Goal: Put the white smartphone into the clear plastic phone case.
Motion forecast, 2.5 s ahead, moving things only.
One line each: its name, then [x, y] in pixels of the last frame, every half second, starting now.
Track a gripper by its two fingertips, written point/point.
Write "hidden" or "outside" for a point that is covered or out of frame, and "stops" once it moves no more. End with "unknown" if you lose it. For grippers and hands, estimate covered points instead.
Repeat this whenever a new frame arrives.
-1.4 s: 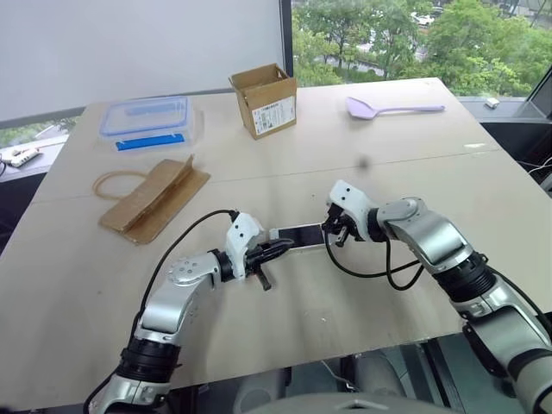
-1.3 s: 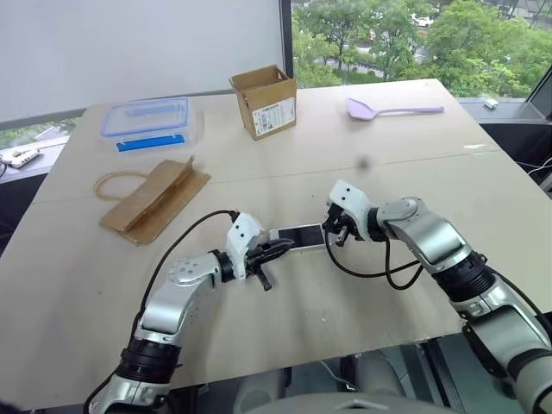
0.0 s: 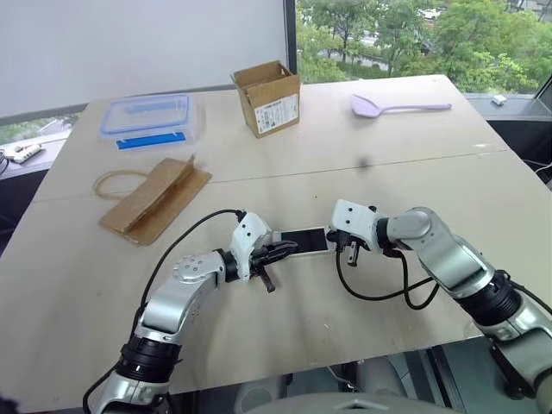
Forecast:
left gripper: [298, 246]/[296, 243] [298, 243]/[296, 241] [298, 242]/[295, 240] [297, 242]/[295, 240] [297, 243]/[294, 241] [290, 225]/[286, 223]

